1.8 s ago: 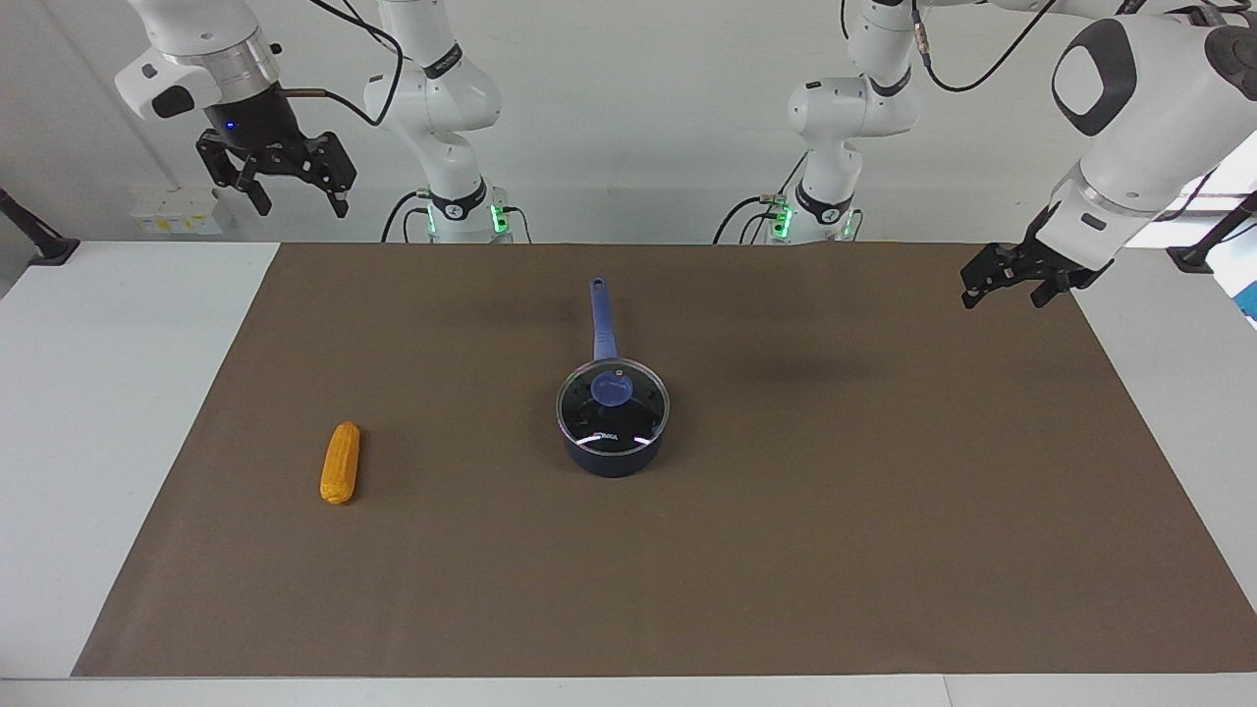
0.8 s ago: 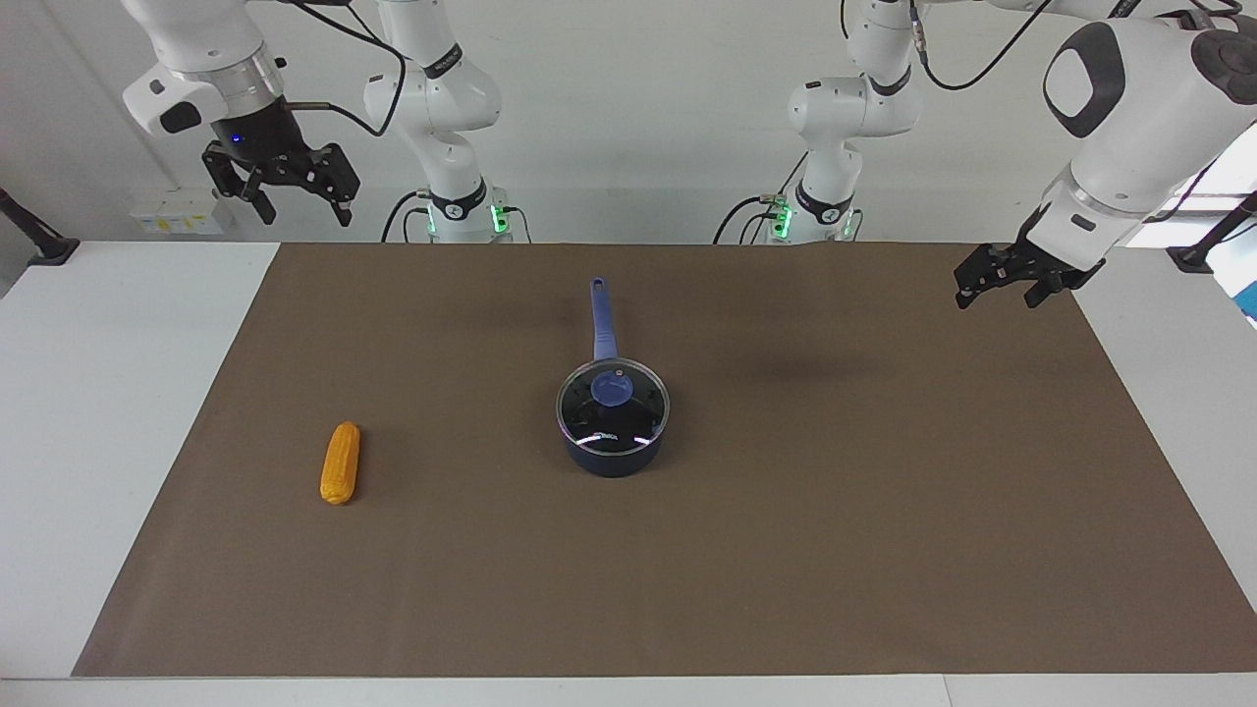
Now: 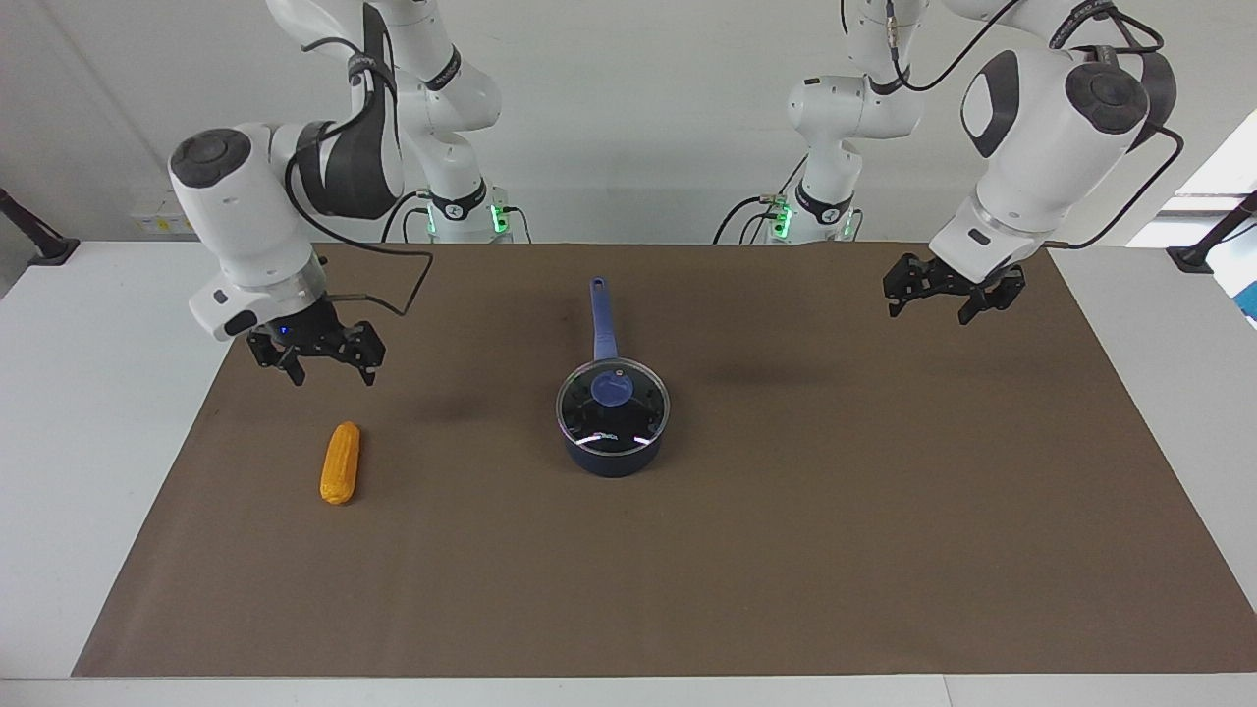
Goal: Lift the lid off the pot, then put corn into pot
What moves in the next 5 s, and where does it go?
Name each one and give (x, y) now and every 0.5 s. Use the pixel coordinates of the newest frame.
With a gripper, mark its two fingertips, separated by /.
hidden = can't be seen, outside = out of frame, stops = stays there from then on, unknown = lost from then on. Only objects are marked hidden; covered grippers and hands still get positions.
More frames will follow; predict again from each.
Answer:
yellow corn cob: (340, 462) (340, 462) (340, 462) (338, 463) (325, 455) (317, 441) (310, 416) (307, 389) (317, 351) (361, 316) (491, 353)
glass lid with blue knob: (613, 405) (613, 405) (613, 405) (613, 405) (613, 405) (613, 405) (613, 405) (617, 403) (636, 404) (680, 409) (774, 422)
robot's left gripper: (896, 312)/(961, 319) (831, 337)/(894, 348) (738, 362)/(798, 369) (669, 367)/(726, 366) (612, 365)/(669, 359) (583, 392)/(639, 382) (583, 399)/(637, 389) (593, 399)/(628, 393) (596, 397)/(632, 390) (653, 399)/(692, 395) (762, 411)/(802, 412)
robot's right gripper: (302, 383)/(367, 383) (303, 458)/(363, 459) (303, 472)/(360, 473) (322, 478)/(349, 478) (314, 478)/(338, 478) (303, 458)/(328, 458) (299, 429)/(325, 428) (301, 416)/(327, 415) (293, 354)/(320, 352) (353, 322)/(380, 320) (503, 346)/(528, 346)

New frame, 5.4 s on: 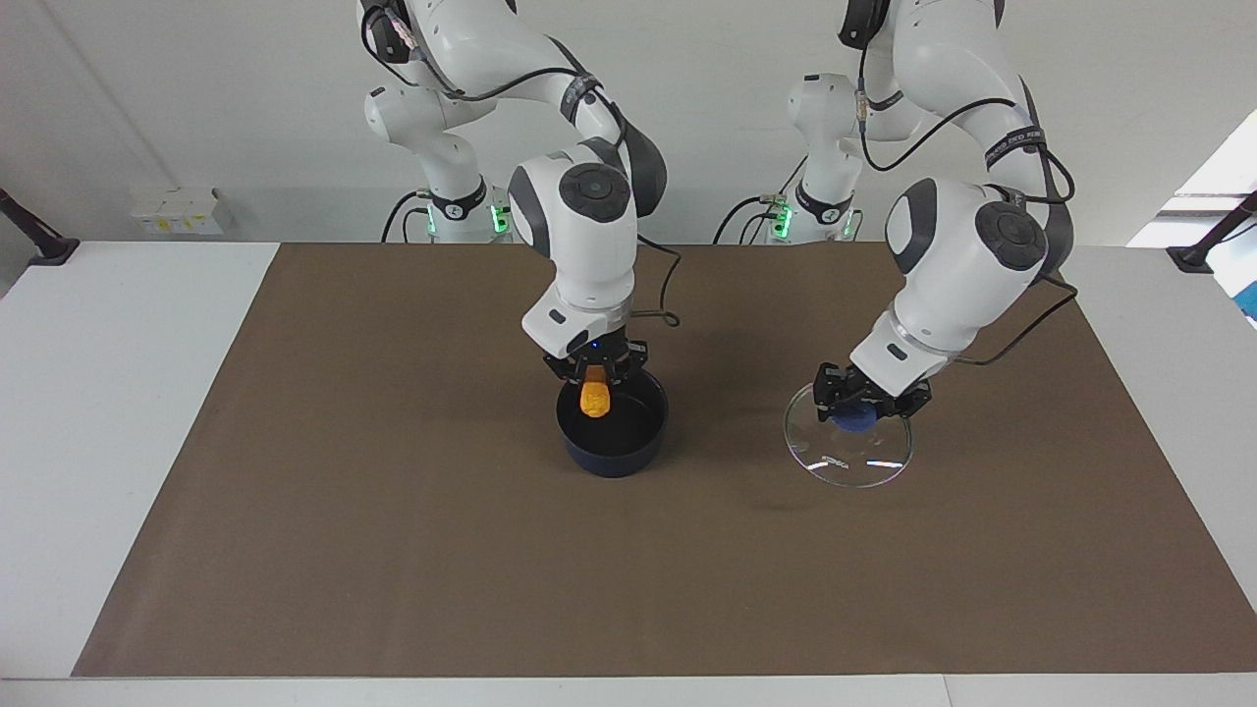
yellow corn cob: (595, 383) (613, 409) (615, 417) (613, 423) stops
glass lid with blue knob: (848, 432) (894, 418) (923, 396) (930, 381) stops
robot's left gripper: (823, 417)/(862, 423) (872, 403)/(907, 411) (912, 384)/(945, 394) (918, 363)/(948, 372) (913, 366)/(941, 374) (912, 363)/(954, 376) (930, 375)/(979, 390) (927, 387)/(982, 394) (945, 355)/(1005, 355) (969, 306)/(1033, 306) (964, 298)/(1029, 299)
robot's right gripper: (582, 390)/(606, 391) (604, 422)/(626, 422) (602, 426)/(624, 425) (601, 430)/(622, 428) (587, 429)/(634, 424) (543, 405)/(604, 404) (429, 339)/(497, 347) (327, 255)/(399, 262) (289, 195)/(362, 200) (272, 198)/(346, 200) (269, 198)/(344, 200)

